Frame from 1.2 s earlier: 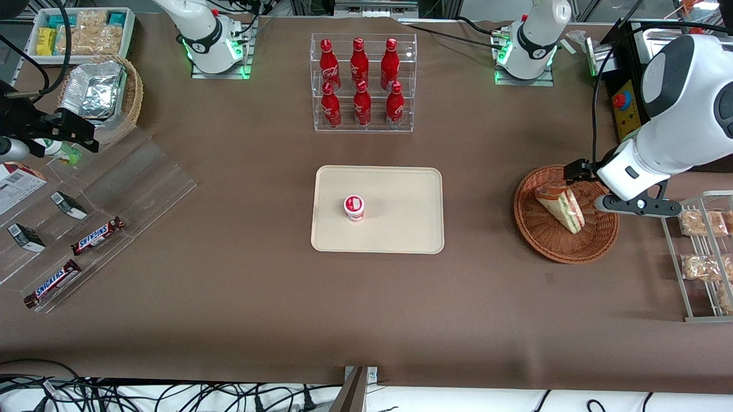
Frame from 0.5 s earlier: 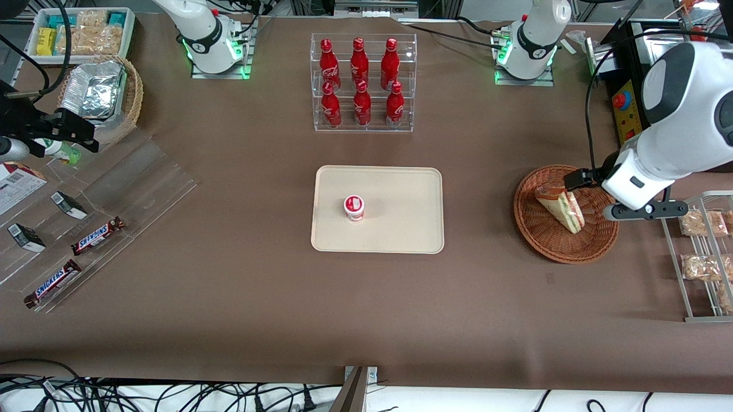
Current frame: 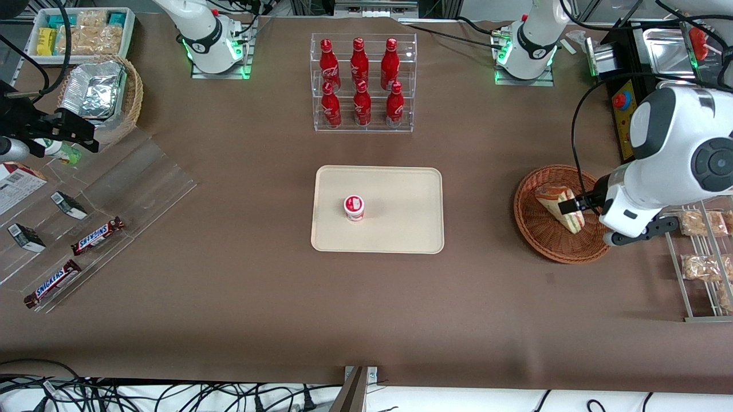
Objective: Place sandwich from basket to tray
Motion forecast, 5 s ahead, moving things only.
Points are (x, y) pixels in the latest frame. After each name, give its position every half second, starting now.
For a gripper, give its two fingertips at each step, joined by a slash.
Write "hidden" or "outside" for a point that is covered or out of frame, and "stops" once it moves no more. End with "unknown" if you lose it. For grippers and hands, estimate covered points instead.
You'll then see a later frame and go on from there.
wrapped triangular sandwich: (560, 207) (560, 207) (560, 207) (560, 207) (560, 207) (559, 207) (559, 208) (549, 207) (502, 202) (456, 198) (422, 199)
gripper: (564, 208)/(600, 197) (557, 218)/(587, 203) (559, 213)/(584, 193) (551, 211)/(574, 189) (550, 208)/(574, 187) (556, 203)/(567, 193) (558, 199)/(567, 192) (551, 196)/(563, 189) (496, 181)/(511, 177) (441, 176)/(456, 175) (411, 180)/(424, 178)

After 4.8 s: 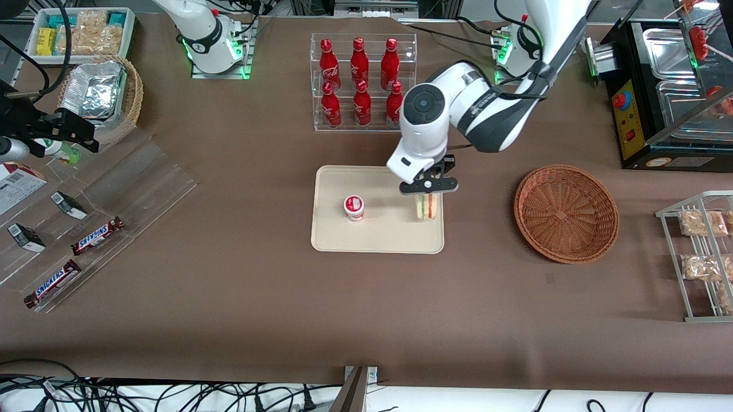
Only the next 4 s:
wrapped triangular sandwich: (426, 197) (412, 204) stops
gripper: (419, 178)/(432, 176) (404, 191)/(416, 189) (402, 194)/(414, 192) (400, 193)/(412, 191) (395, 193)/(417, 190) (396, 195)/(428, 187) (430, 196)/(467, 187) (494, 194)/(536, 191) (552, 195)/(597, 196)

